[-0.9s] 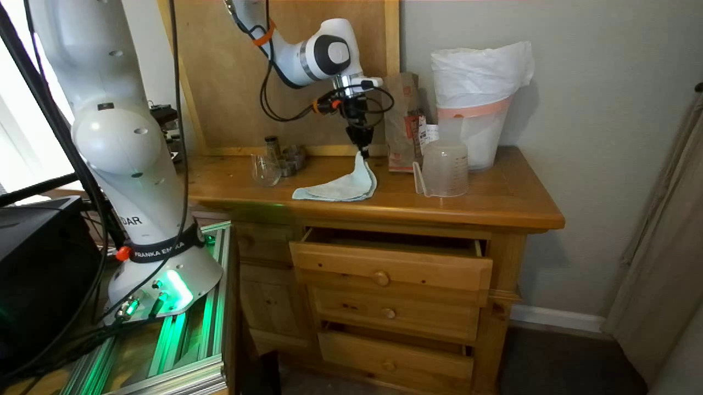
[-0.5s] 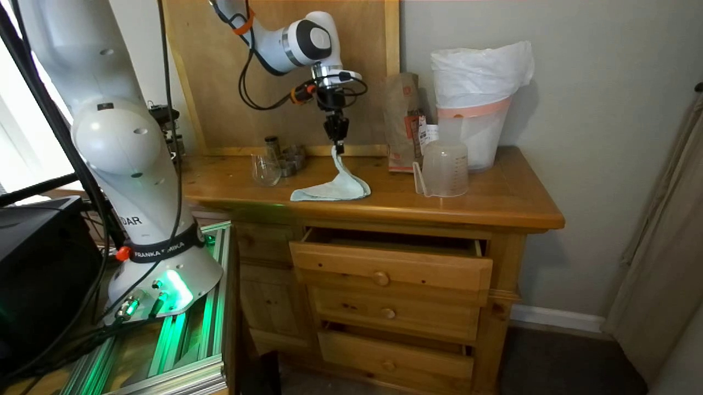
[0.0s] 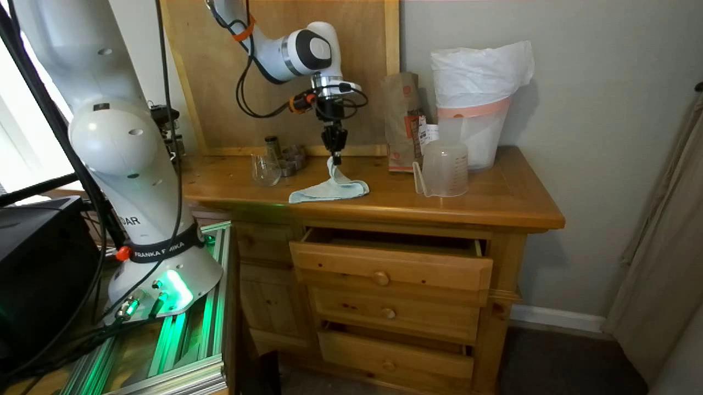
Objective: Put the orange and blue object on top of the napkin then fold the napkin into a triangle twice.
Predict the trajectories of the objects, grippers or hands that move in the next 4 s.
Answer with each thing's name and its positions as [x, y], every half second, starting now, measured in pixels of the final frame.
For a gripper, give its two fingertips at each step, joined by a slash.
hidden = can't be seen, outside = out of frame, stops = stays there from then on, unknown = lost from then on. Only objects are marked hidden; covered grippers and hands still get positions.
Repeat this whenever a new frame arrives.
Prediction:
gripper: [339, 164]/[338, 164] [348, 182]/[347, 182] [330, 173]/[329, 172] [322, 167]/[321, 167] [314, 173]/[312, 172] [316, 175]/[307, 172] [322, 171]/[303, 164] [324, 150]/[302, 143] [320, 130]/[296, 125]

